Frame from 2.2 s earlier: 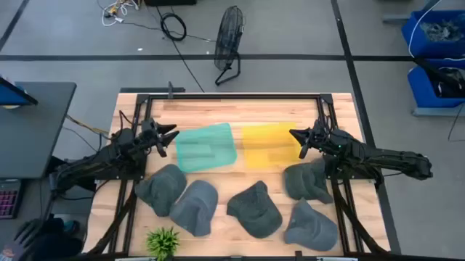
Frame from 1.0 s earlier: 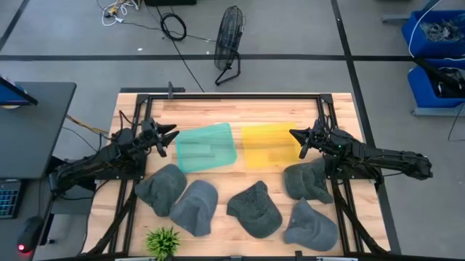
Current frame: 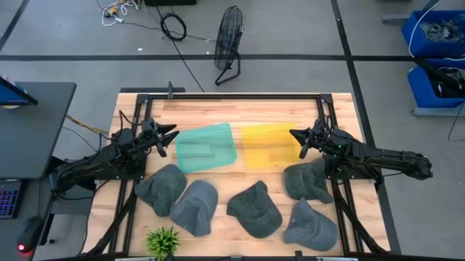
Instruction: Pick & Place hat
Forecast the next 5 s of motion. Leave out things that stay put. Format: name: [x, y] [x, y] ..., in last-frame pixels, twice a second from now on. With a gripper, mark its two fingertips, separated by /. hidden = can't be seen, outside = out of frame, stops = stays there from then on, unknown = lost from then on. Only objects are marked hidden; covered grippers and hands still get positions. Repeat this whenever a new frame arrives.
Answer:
dark green cap: [307, 181] [307, 181] [307, 181] [307, 181] [307, 181] [307, 181] [307, 181] [307, 181] [307, 181] [305, 181] [289, 152]
robot's left gripper: [177, 126]/[179, 132] [177, 126]/[179, 132] [177, 127]/[179, 132] [177, 127]/[179, 131] [176, 125]/[178, 129] [179, 120]/[179, 128] [197, 128]/[197, 137] [201, 130]/[202, 139] stops
robot's right gripper: [290, 130]/[290, 130] [290, 130]/[290, 130] [290, 130]/[290, 130] [290, 130]/[290, 130] [290, 130]/[290, 130] [294, 133]/[293, 127] [285, 166]/[284, 159] [310, 171]/[315, 168] [306, 180]/[311, 179] [304, 180]/[304, 180] [290, 162]/[290, 162]

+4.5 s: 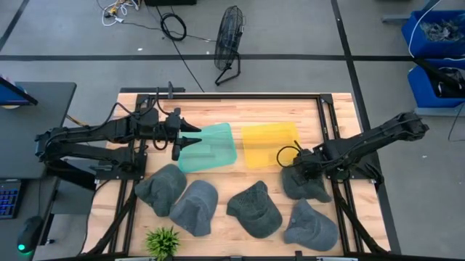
dark green cap: [305, 181] [289, 152] [282, 146] [279, 147] [285, 147] stops
yellow plastic tray: [272, 145] [272, 145] [273, 146] [276, 147] [282, 148] stops
robot's right gripper: [304, 180]/[304, 180] [290, 162]/[290, 162] [274, 137]/[274, 137] [277, 149]/[277, 149] [284, 148]/[287, 146] [282, 160]/[286, 155] [264, 167]/[264, 161] [258, 193]/[256, 187] [259, 221]/[254, 213] [254, 213]/[251, 207] [260, 210]/[258, 203]

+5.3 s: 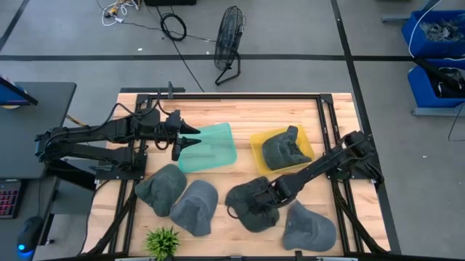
dark green cap: [253, 204] [248, 183] [261, 165] [275, 146] [278, 142] stops
robot's left gripper: [201, 132]/[201, 141] [201, 132]/[201, 141] [200, 133]/[201, 141] [200, 133]/[201, 141] [200, 133]/[201, 142] [196, 144]/[196, 153] [160, 172]/[164, 177] [152, 186]/[159, 189] [160, 187]/[167, 189] [168, 189]/[168, 189] [172, 191]/[176, 192]
robot's right gripper: [255, 208]/[255, 208] [248, 180]/[248, 180] [275, 136]/[275, 136] [271, 144]/[271, 144] [271, 146]/[273, 144] [262, 140]/[266, 136] stops

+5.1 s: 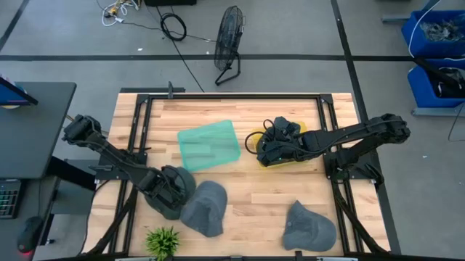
dark green cap: [171, 192] [172, 192] [173, 193] [173, 193] [193, 176] [213, 159] [234, 157] [235, 157] [235, 156] [238, 153] [260, 149]
robot's left gripper: [172, 190]/[177, 193] [178, 191]/[186, 193] [177, 194]/[185, 196] [174, 196]/[174, 196] [182, 184]/[182, 184] [202, 161]/[202, 161] [224, 157]/[224, 157] [224, 157]/[224, 157] [224, 153]/[224, 153] [228, 150]/[228, 151] [247, 149]/[247, 149]
robot's right gripper: [260, 140]/[264, 135] [260, 140]/[264, 135] [259, 140]/[263, 135] [258, 140]/[262, 135] [258, 140]/[261, 135] [246, 153]/[247, 146] [240, 161]/[240, 154] [241, 158]/[241, 146] [240, 157]/[241, 151] [244, 150]/[244, 149] [278, 133]/[279, 133]

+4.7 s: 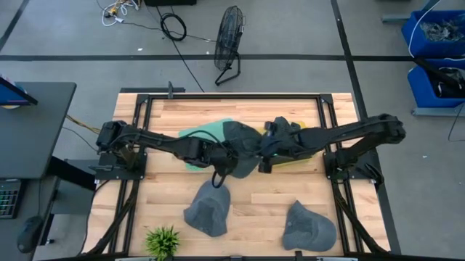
dark green cap: [241, 149] [272, 149] [272, 147] [273, 145] [272, 147] [269, 152] [268, 154] [271, 154] [275, 147] [277, 139] [280, 139]
robot's left gripper: [232, 146]/[231, 146] [259, 145]/[259, 145] [269, 133]/[269, 133] [264, 141]/[264, 141] [257, 144]/[256, 143] [258, 152]/[258, 152] [257, 151]/[257, 151] [258, 155]/[257, 154] [261, 141]/[258, 142] [262, 142]/[258, 146] [262, 148]/[259, 153]
robot's right gripper: [253, 146]/[253, 146] [287, 127]/[287, 127] [286, 130]/[286, 129] [280, 147]/[281, 143] [283, 144]/[288, 135] [281, 142]/[286, 134] [269, 152]/[270, 144] [271, 144]/[272, 143] [276, 133]/[277, 132] [278, 121]/[279, 120] [286, 126]/[286, 125]

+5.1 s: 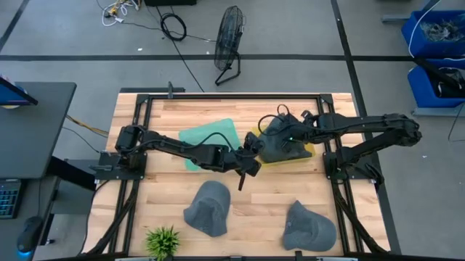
blue-gray cap: [209, 209] [209, 209] [209, 209] [209, 209] [209, 209] [209, 209] [209, 209] [209, 209] [208, 206] [205, 196] [202, 157]
robot's left gripper: [262, 146]/[259, 151] [257, 139]/[256, 144] [224, 125]/[225, 129] [197, 114]/[198, 117] [197, 116]/[199, 119] [201, 125]/[202, 128] [202, 167]/[203, 175] [203, 195]/[203, 204] [206, 198]/[205, 205] [202, 189]/[202, 189] [200, 146]/[200, 146]
robot's right gripper: [284, 132]/[285, 131] [288, 141]/[290, 139] [293, 136]/[297, 131] [270, 138]/[271, 138] [280, 146]/[280, 146] [277, 144]/[278, 143] [264, 147]/[266, 144] [264, 154]/[266, 151] [262, 154]/[263, 150] [262, 150]/[264, 147] [262, 150]/[264, 146]

